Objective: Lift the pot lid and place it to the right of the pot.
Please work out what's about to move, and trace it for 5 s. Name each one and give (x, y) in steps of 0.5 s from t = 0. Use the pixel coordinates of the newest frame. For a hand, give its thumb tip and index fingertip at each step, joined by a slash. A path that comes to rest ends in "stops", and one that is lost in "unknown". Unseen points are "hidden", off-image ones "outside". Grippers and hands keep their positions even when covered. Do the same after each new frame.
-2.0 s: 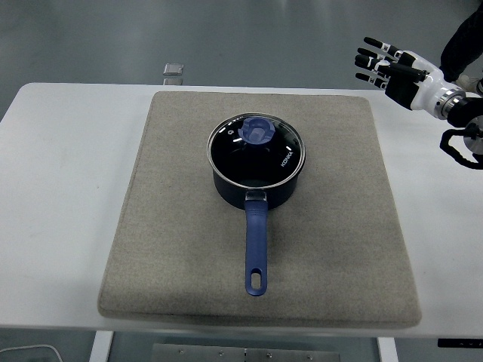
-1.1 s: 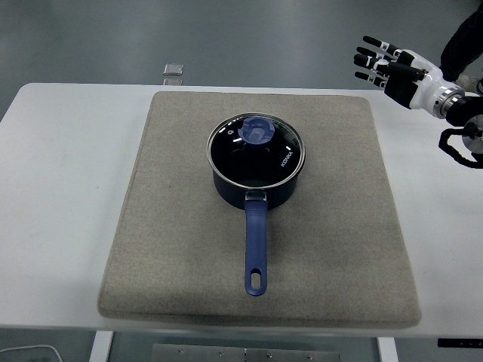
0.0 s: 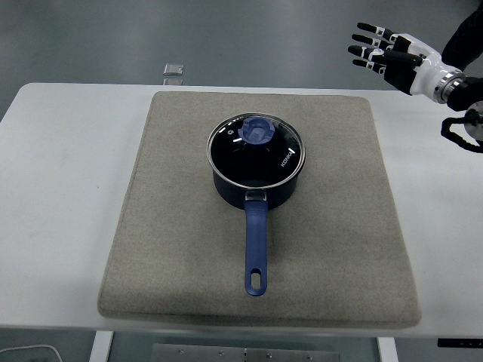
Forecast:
white and black robot hand: (348, 49)/(358, 25) (342, 43)/(350, 10) (326, 46)/(327, 2) (312, 69)/(298, 17) (289, 110)/(260, 64) (276, 138)/(233, 104) (278, 145)/(236, 114) (275, 147)/(234, 117) (271, 146)/(236, 125) stops

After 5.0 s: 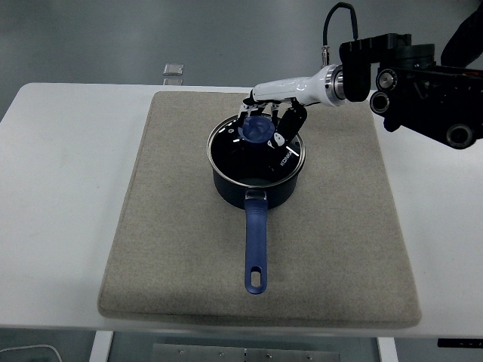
glass lid with blue knob: (256, 149) (253, 140) (278, 116) (315, 105) (349, 124) (361, 150) (360, 163) (349, 162) (346, 161) stops
white and black robot hand: (269, 144)/(239, 125) (267, 132)/(238, 113) (288, 110)/(263, 85) (324, 101)/(301, 75) (357, 120)/(337, 95) (367, 146)/(350, 123) (366, 160)/(349, 138) (356, 159)/(340, 136) (351, 160)/(335, 136) (348, 146)/(328, 106) (334, 104)/(324, 59)

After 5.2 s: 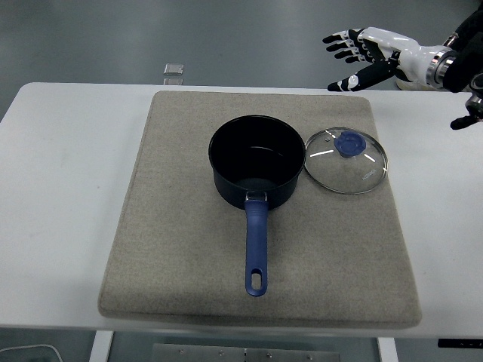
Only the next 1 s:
white and black robot hand: (328, 88)/(323, 41) (336, 55)/(352, 27) (336, 52)/(352, 32)

